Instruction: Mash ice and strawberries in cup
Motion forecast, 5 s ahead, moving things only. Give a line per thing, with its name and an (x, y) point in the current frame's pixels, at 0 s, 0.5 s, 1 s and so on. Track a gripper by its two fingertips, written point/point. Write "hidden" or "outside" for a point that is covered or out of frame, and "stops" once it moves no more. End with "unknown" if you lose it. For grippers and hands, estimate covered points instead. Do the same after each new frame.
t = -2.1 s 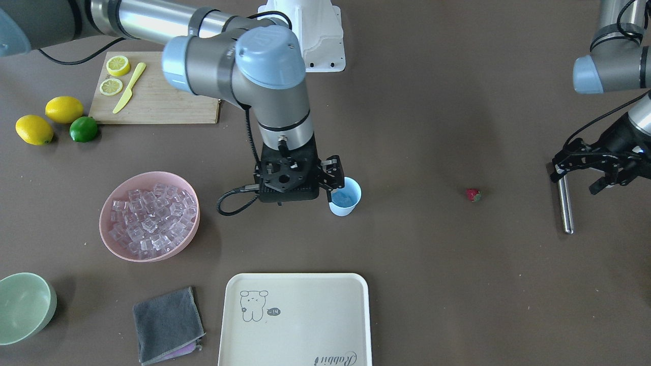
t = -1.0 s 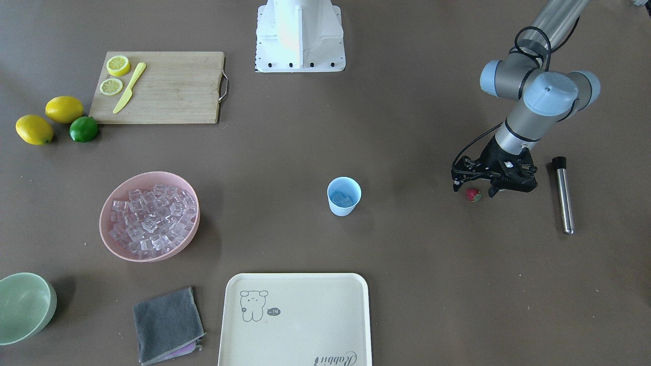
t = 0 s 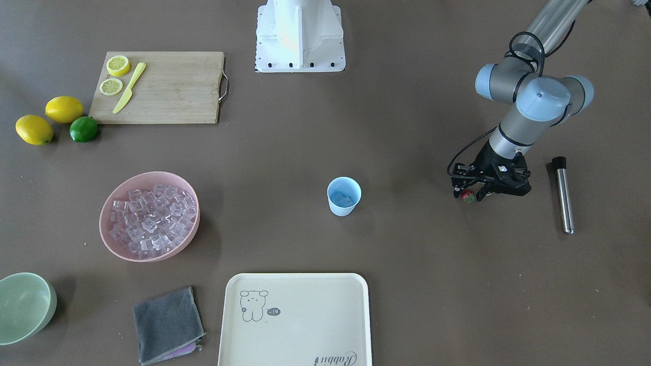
red strawberry: (469, 196) (469, 197) (469, 197) (436, 195) (396, 192) (355, 189) (344, 189) (342, 191) (338, 196) stops
robot's left gripper: (476, 200)/(455, 197) (477, 201)/(458, 198) (472, 201)/(460, 200) (445, 208)/(432, 205) (391, 199)/(378, 196) (353, 192)/(339, 188) (349, 196)/(335, 193) (347, 196)/(333, 193) (366, 192)/(330, 186) (465, 199)/(431, 200) (577, 207)/(544, 214)

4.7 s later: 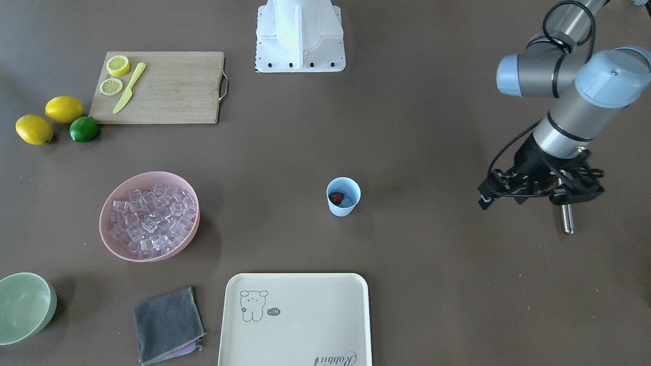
steel muddler with black tip: (564, 195) (564, 195) (564, 195) (564, 195) (565, 197) (568, 199) (570, 202) (532, 198) (474, 193) (416, 187) (390, 187)
robot's left gripper: (512, 202)/(480, 206) (588, 212)/(557, 219) (593, 210)/(563, 213) (582, 208)/(554, 208) (576, 208)/(551, 206) (566, 207)/(556, 206) (573, 211)/(563, 210) (586, 229)/(574, 227) (576, 218)/(564, 215) (448, 202)/(436, 198) (384, 195)/(372, 191)

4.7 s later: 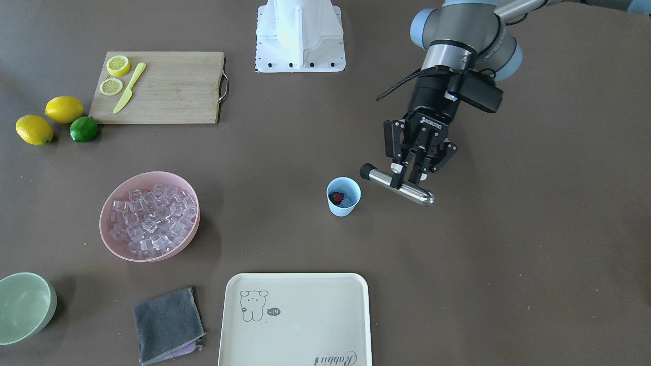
steel muddler with black tip: (397, 185) (386, 189) (375, 192) (364, 196) (363, 199) (363, 202) (361, 203) (399, 201) (495, 204) (556, 183) (570, 175)
robot's left gripper: (412, 193)/(399, 189) (384, 201)/(372, 198) (380, 207)/(368, 204) (376, 205)/(364, 202) (385, 205)/(373, 201) (375, 211)/(363, 208) (371, 213)/(360, 210) (388, 213)/(376, 209) (504, 224)/(494, 221) (579, 190)/(570, 189) (577, 187)/(568, 187)

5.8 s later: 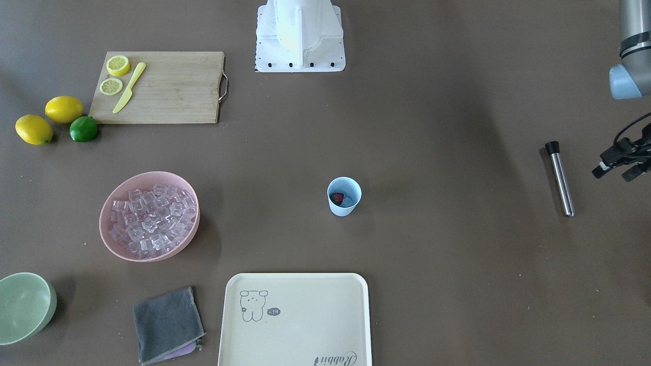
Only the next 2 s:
robot's left gripper: (622, 180)/(594, 177) outside outside outside outside

